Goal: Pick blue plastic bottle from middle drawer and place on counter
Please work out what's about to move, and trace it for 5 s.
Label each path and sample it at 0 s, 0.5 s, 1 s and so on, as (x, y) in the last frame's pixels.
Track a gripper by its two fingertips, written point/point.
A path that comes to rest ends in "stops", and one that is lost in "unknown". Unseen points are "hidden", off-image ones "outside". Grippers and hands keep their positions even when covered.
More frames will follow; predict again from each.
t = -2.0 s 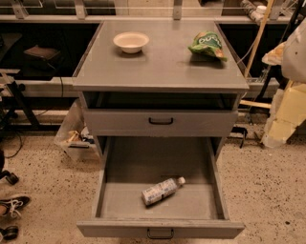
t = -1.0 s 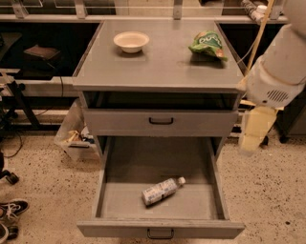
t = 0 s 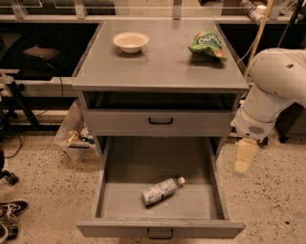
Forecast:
robot gripper with yellow fingers: (238, 175)/(231, 124) (213, 185)/(204, 140) (192, 191)/(186, 148) (187, 189)/(185, 146) (178, 189)/(180, 147) (166, 188)/(176, 150) (165, 185)/(175, 146) (156, 194)/(162, 154) (151, 199)/(156, 158) (147, 203)/(153, 162) (138, 211)/(145, 171)

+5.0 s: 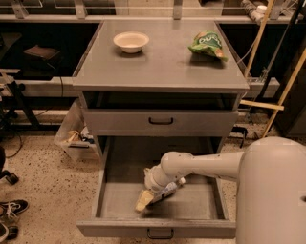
plastic bottle with blue label: (163, 191) (163, 191) (163, 191) (166, 190) (167, 190) (170, 187) (177, 179) (192, 160) (207, 137) (220, 122) (228, 121)
robot gripper with yellow fingers: (138, 211)/(145, 171) (140, 208)/(147, 168) (141, 207)/(148, 167) (141, 199)/(144, 174) (140, 196)/(142, 178) (142, 192)/(144, 175) (146, 180)/(150, 166) (158, 158)/(165, 144) (173, 134)/(182, 118) (185, 116)/(196, 100) (192, 113)/(203, 97)

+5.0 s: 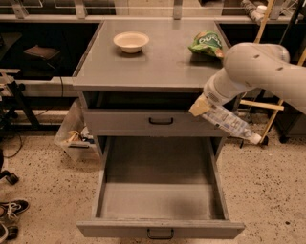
plastic bottle with blue label: (228, 121) (238, 114) (240, 94) (203, 82) (166, 69) (142, 61) (142, 61) (142, 62) (144, 65) (145, 64) (147, 63)
robot gripper with yellow fingers: (192, 113)/(203, 97) (200, 103)/(211, 86) (198, 83)/(211, 65) (166, 83)/(175, 64) (134, 82)/(139, 63) (112, 81)/(115, 62) (112, 81)/(115, 62) (112, 81)/(115, 61) (113, 81)/(115, 60) (114, 84)/(117, 46) (119, 82)/(121, 37)

